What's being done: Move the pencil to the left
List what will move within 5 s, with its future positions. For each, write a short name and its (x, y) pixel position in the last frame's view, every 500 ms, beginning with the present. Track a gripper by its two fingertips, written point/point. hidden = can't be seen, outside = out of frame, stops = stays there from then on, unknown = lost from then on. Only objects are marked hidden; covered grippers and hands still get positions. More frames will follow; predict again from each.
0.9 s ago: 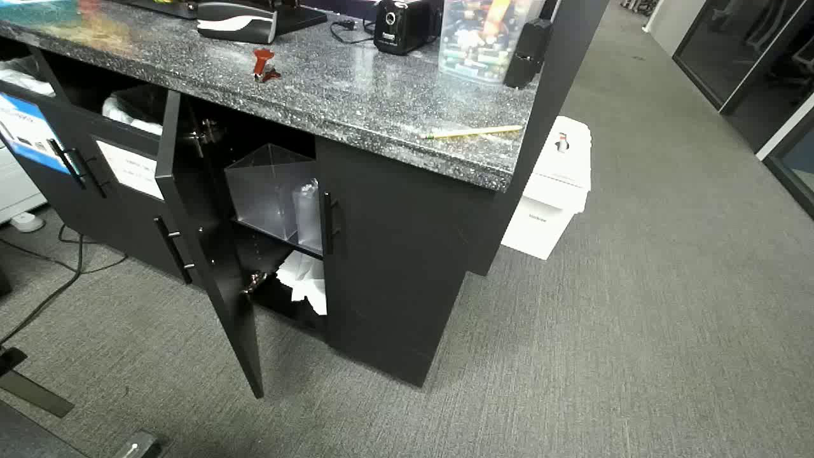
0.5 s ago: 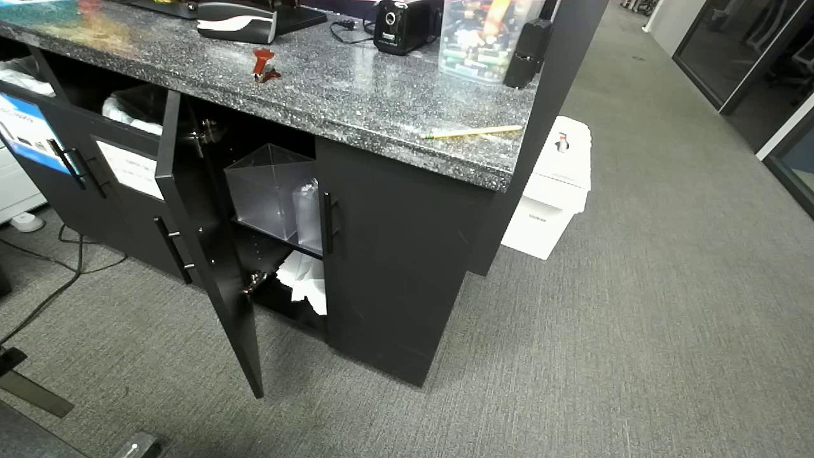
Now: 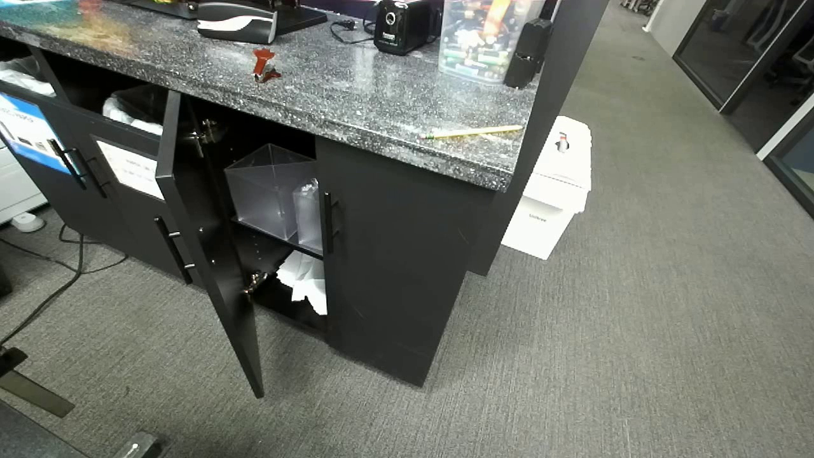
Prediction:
gripper: outside outside outside outside outside (497, 38)/(459, 1) (479, 97)/(451, 60) (469, 138)/(446, 102) (463, 156)/(444, 121) (463, 163)/(444, 128) (458, 162)/(440, 128)

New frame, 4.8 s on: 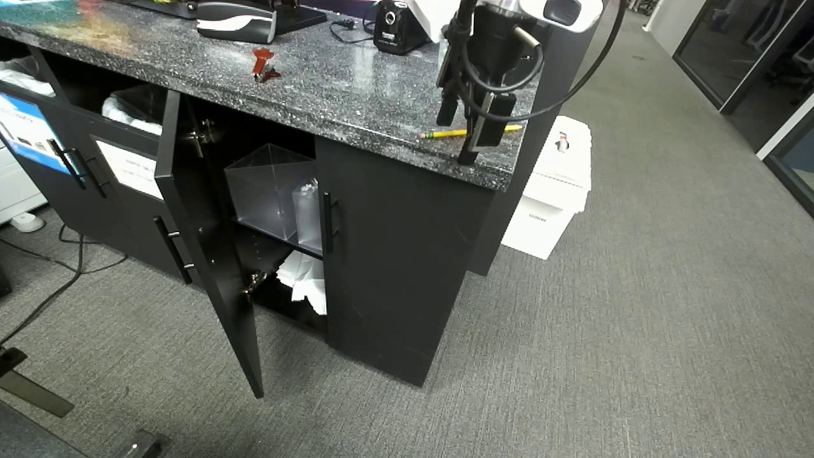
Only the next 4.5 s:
yellow pencil: (472, 131) (472, 131) (473, 133) (474, 136) (463, 127) (436, 117) (394, 110) (377, 107) (386, 117) (391, 119)
gripper: (461, 163)/(443, 129) (452, 158)/(434, 126) (441, 155)/(426, 127) (440, 152)/(434, 143) (431, 144)/(429, 142) (394, 118)/(390, 117) (357, 116)/(353, 115) (351, 117)/(347, 116) (353, 124)/(328, 119) (344, 122)/(291, 111)

